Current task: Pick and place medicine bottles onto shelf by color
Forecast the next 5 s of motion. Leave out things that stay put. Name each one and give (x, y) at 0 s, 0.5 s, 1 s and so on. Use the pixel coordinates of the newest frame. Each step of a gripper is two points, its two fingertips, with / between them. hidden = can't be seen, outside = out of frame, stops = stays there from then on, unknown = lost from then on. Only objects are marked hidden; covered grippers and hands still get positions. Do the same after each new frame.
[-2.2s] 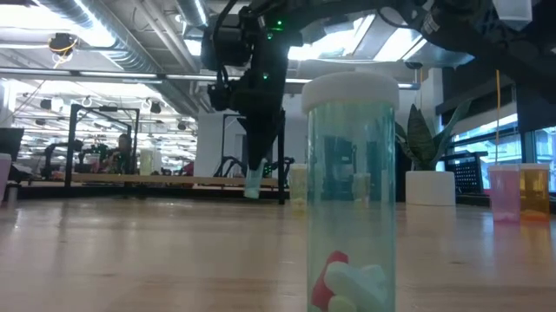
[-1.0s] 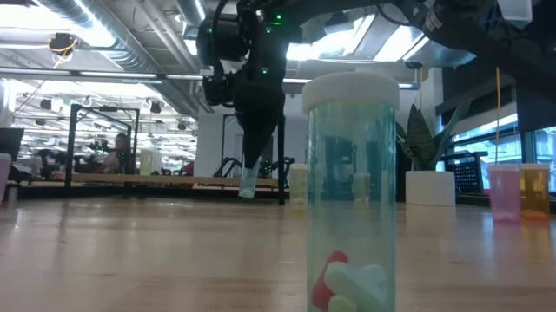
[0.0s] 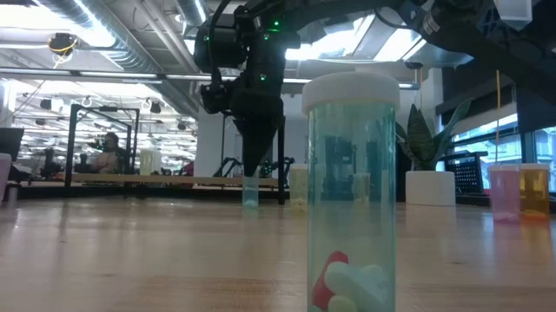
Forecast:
robot's left gripper: outside outside outside (163, 2)/outside (213, 57)/(209, 39) (238, 113)/(233, 101) (252, 160)/(247, 155) (255, 165)/(253, 161) (253, 175)/(251, 173) stops
robot's right gripper: (248, 176)/(249, 175) (249, 169)/(251, 169) (257, 101)/(260, 109) outside outside outside outside stops

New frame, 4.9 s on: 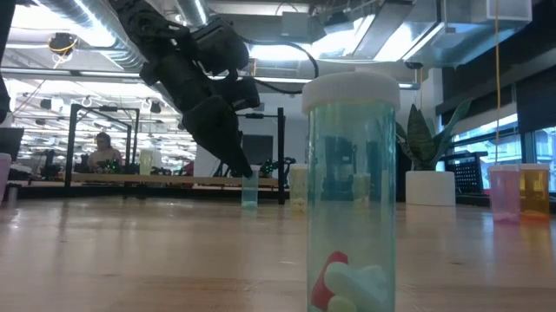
teal pill bottle: (250, 186) (250, 186) (250, 186) (238, 147) (211, 132) (181, 125) (182, 143) (182, 157) stops
robot's left gripper: (252, 176)/(251, 175) (254, 175)/(253, 175) (253, 175)/(253, 175) (242, 137)/(243, 134) (208, 99)/(212, 98) (181, 118)/(186, 118) (181, 141)/(187, 141) (181, 147)/(188, 148) stops

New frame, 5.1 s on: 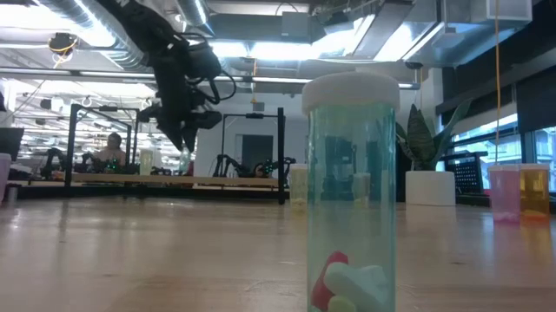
robot's left gripper: (185, 149)/(192, 150) (181, 155)/(188, 156) (179, 154)/(186, 155) (177, 154)/(186, 155) (173, 155)/(185, 156) (172, 153)/(187, 155) (178, 121)/(192, 122) (190, 61)/(196, 54) (184, 21)/(177, 4) (164, 1)/outside (162, 8)/outside
robot's right gripper: outside outside outside outside outside outside outside outside outside outside outside/(422, 14)

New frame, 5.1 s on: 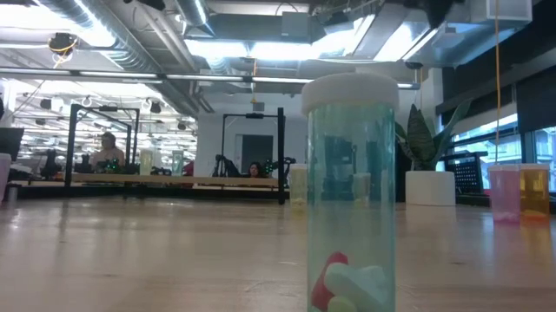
pink pill bottle: (505, 193) (505, 193) (505, 193) (505, 193) (505, 193) (505, 193) (504, 193) (501, 192) (482, 174) (445, 159) (380, 149)
robot's right gripper: (459, 4)/(436, 30) (499, 84)/(465, 102) (531, 145)/(491, 154) (517, 158)/(480, 162) (514, 162)/(478, 166) (539, 186)/(500, 186) (519, 188)/(485, 188) (506, 187)/(485, 188) (501, 187)/(486, 187) (434, 123)/(430, 129) (353, 91)/(352, 97)

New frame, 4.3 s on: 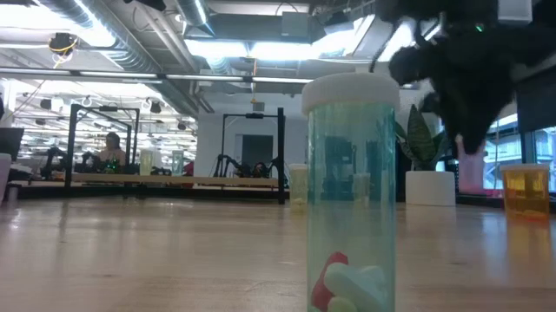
pink pill bottle: (471, 163) (406, 153) (341, 143) (275, 133) (269, 169) (268, 184) (267, 186) stops
robot's left gripper: (163, 9)/outside (163, 9)/outside (163, 9)/outside (164, 10)/outside (164, 10)/outside (164, 10)/outside (163, 10)/outside (162, 12)/outside (160, 13)/outside (178, 25)/(173, 11) (231, 70)/(224, 59)
robot's right gripper: (466, 155)/(457, 158) (382, 89)/(381, 97) (300, 80)/(301, 86) (270, 125)/(271, 129) (263, 163)/(264, 165) (262, 179)/(264, 181) (260, 178)/(263, 181) (252, 166)/(257, 170) (259, 111)/(265, 119) (285, 16)/(288, 30) outside

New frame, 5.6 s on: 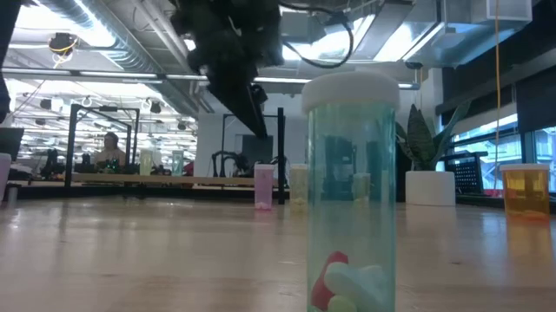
pink pill bottle: (263, 187) (263, 187) (263, 187) (263, 187) (263, 187) (263, 187) (263, 187) (263, 187) (263, 187) (259, 182) (242, 131)
robot's left gripper: (264, 137)/(257, 131) (274, 141)/(268, 137) (274, 156)/(269, 154) (274, 157)/(269, 154) (273, 157)/(269, 156) (263, 168)/(257, 166) (268, 170)/(262, 169) (271, 172)/(266, 171) (268, 174)/(264, 174) (266, 172)/(263, 171) (244, 114)/(243, 111)

